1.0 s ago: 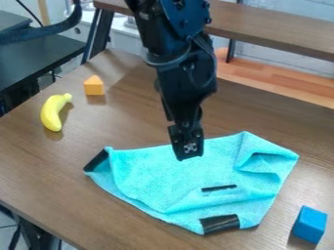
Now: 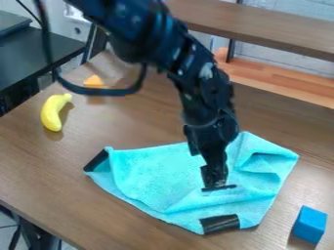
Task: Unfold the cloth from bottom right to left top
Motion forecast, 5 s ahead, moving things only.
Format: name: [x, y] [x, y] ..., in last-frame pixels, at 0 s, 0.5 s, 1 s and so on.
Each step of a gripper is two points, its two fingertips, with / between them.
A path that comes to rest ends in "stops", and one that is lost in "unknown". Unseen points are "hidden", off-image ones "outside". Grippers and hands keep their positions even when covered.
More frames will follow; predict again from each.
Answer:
turquoise cloth with black taped corners: [197, 180] [197, 180] [197, 180] [197, 180] [197, 180] [196, 178] [196, 176] [196, 171] [196, 162] [186, 157] [188, 156]
black robot gripper: [210, 187]/[206, 168] [217, 193]/[213, 174] [220, 197]/[217, 179] [216, 199]/[215, 183] [216, 203]/[214, 188] [214, 202]/[213, 195] [211, 199]/[210, 194] [201, 155]/[199, 152] [188, 105]/[185, 103] [183, 100]/[179, 98] [179, 100]/[175, 98]

